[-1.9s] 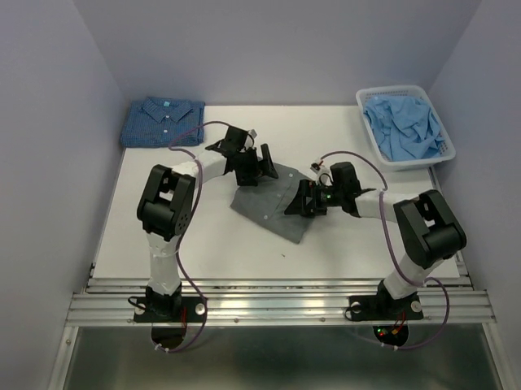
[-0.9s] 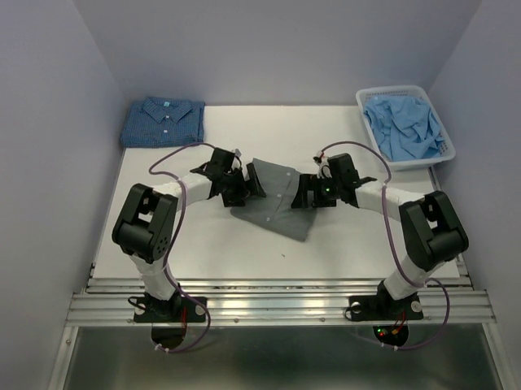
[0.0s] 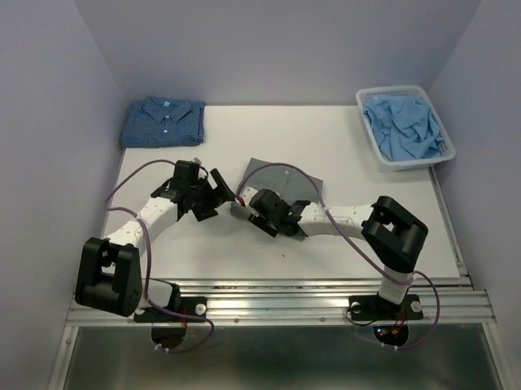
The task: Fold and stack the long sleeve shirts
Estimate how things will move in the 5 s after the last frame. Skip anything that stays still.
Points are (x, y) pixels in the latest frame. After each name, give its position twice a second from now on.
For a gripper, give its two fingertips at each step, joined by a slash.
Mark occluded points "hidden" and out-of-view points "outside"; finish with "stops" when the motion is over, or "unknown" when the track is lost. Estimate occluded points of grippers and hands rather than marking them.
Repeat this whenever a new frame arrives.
folded grey shirt: (277, 198) (277, 198) (273, 200) (274, 202) (274, 203) (273, 201) (216, 150) (161, 132) (213, 145) (263, 169) (282, 182)
robot's left gripper: (217, 212)/(237, 198) (230, 216)/(246, 203) (239, 215)/(254, 200) (246, 214)/(261, 199) (258, 197)/(260, 195) (250, 190)/(251, 189) (206, 138)/(208, 138) (164, 128)/(165, 129) (213, 139)/(213, 140) (277, 156)/(277, 157) (300, 185)/(301, 186)
robot's right gripper: (270, 224)/(276, 214) (273, 219)/(274, 217) (268, 219)/(270, 217) (265, 221)/(266, 219) (261, 223)/(262, 221) (257, 225)/(276, 205) (275, 196)/(303, 182) (287, 194)/(316, 181) (292, 191)/(321, 178) (301, 199)/(329, 185) (301, 199)/(330, 185)

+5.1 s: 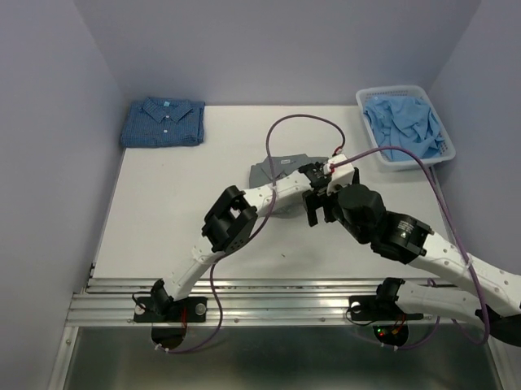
folded grey shirt: (287, 184) (289, 187) (291, 190) (291, 192) (291, 193) (291, 193) (288, 188) (289, 188) (265, 173) (228, 135) (207, 117)
robot's left gripper: (306, 188)/(307, 189) (312, 194)/(332, 210) (309, 172)/(333, 183) (240, 162)/(264, 161) (239, 174)/(263, 171) (249, 189)/(270, 187) (263, 185)/(281, 185) (275, 190)/(275, 190) (248, 169)/(248, 169) (214, 120)/(215, 121) (197, 102)/(198, 102)
robot's right gripper: (303, 197)/(333, 184) (302, 197)/(332, 184) (330, 170)/(360, 163) (304, 167)/(335, 165) (286, 213)/(310, 213) (295, 216)/(316, 219) (294, 215)/(314, 215) (294, 215)/(314, 214) (297, 213)/(316, 209) (303, 198)/(325, 192) (305, 196)/(328, 191)

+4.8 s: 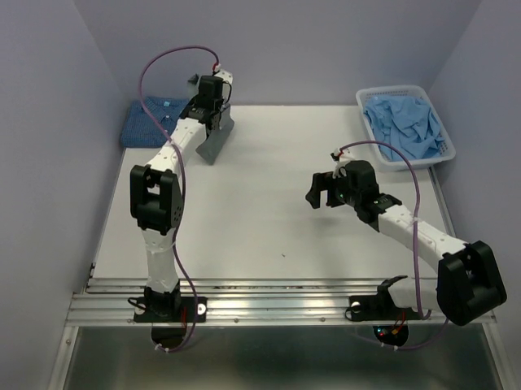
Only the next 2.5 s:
folded grey shirt: (211, 122) (201, 110) (187, 120) (175, 119) (168, 121) (167, 123)
robot's left gripper: (201, 110)/(202, 111) (187, 96)/(188, 97) (168, 105)/(169, 105) (144, 114)/(145, 114) (125, 118)/(147, 108) (116, 116)/(139, 102)
robot's right gripper: (305, 196)/(327, 191) (305, 196)/(328, 191) (305, 197)/(328, 192) (303, 194)/(325, 189) (303, 194)/(325, 189) (308, 186)/(333, 185)

